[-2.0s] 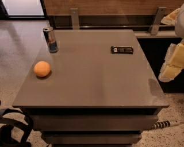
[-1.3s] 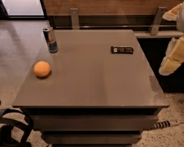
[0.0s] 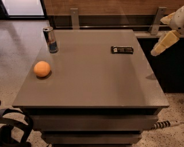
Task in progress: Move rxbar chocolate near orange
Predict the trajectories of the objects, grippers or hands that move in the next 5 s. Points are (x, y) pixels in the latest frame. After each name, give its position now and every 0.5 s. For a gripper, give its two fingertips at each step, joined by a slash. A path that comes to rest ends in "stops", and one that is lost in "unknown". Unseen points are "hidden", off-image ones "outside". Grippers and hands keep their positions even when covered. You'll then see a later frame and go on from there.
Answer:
robot gripper: (154, 54)/(162, 20) (151, 54)/(159, 26) (149, 53)/(156, 27) (144, 53)/(150, 30) (141, 53)/(147, 31) (133, 56)/(139, 37) (129, 58)/(132, 39) (122, 55)/(123, 43) (122, 54)/(122, 45) (122, 53)/(122, 46) (122, 53)/(122, 46)

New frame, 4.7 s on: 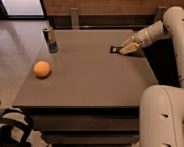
black chocolate rxbar: (122, 50) (122, 50) (122, 50) (121, 47) (118, 45) (112, 43) (107, 42) (97, 53) (84, 63) (76, 67) (71, 69)
robot gripper: (122, 53)/(122, 46) (122, 53)/(122, 46) (122, 53)/(122, 46) (121, 49)/(121, 42) (117, 47)/(118, 40) (112, 46)/(112, 38) (106, 45)/(107, 36) (96, 56)/(97, 47) (83, 66)/(84, 57) (75, 69)/(75, 60) (70, 71)/(70, 62)

